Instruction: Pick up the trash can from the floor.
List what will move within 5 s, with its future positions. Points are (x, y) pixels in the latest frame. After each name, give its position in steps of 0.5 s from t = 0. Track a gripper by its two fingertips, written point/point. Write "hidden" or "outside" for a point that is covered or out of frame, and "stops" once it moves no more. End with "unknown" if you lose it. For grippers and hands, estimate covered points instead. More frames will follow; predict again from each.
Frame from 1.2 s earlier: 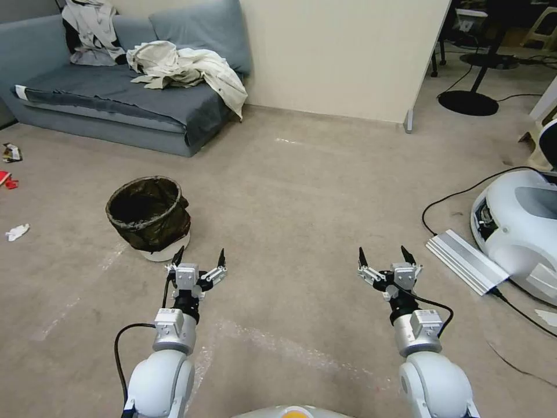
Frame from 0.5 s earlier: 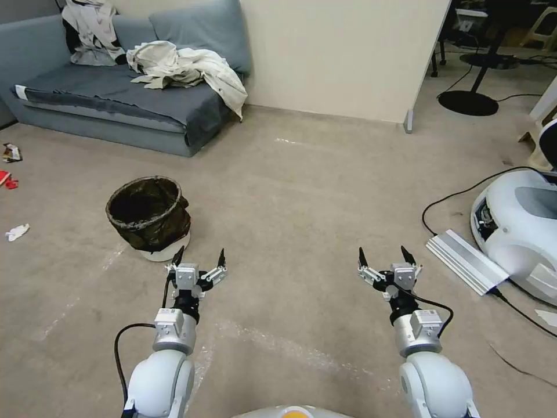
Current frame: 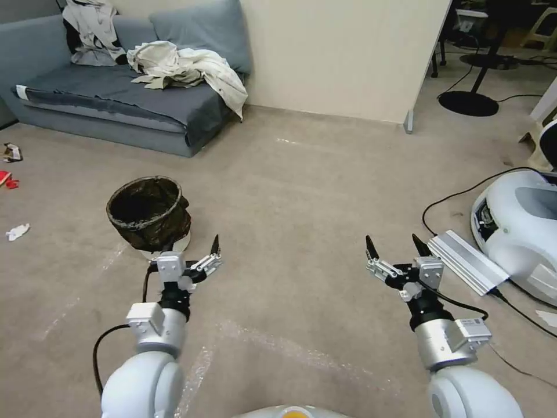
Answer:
trash can with black liner: (151, 218) (151, 218) (191, 209) (231, 200) (255, 196) (269, 196) (271, 214) (270, 241) (269, 263) stops
robot's left gripper: (175, 238)/(218, 235) (169, 239)/(212, 237) (163, 241)/(207, 238) (160, 243)/(205, 239) (158, 243)/(203, 238) (158, 242)/(204, 238) (157, 240)/(203, 237) (158, 240)/(203, 237) (161, 238)/(205, 234) (197, 247)/(230, 241) (217, 257)/(246, 251)
robot's right gripper: (414, 232)/(369, 233) (413, 229)/(369, 231) (411, 228)/(367, 231) (407, 228)/(365, 231) (406, 227)/(363, 232) (406, 231)/(363, 237) (404, 230)/(361, 236) (404, 229)/(361, 236) (402, 227)/(358, 234) (395, 224)/(353, 232) (401, 223)/(358, 231)

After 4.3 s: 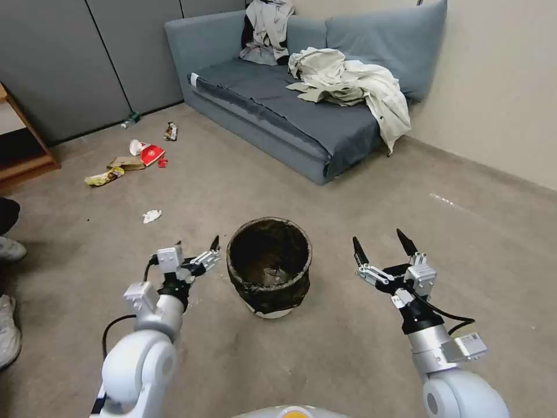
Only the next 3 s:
trash can with black liner: (270, 266) (270, 266) (270, 266) (270, 266) (269, 263) (263, 252) (253, 259)
robot's left gripper: (182, 242)/(219, 236) (211, 249)/(242, 243) (220, 256)/(247, 249) (226, 261)/(247, 254) (235, 258)/(239, 257) (227, 242)/(228, 242) (216, 249)/(216, 249)

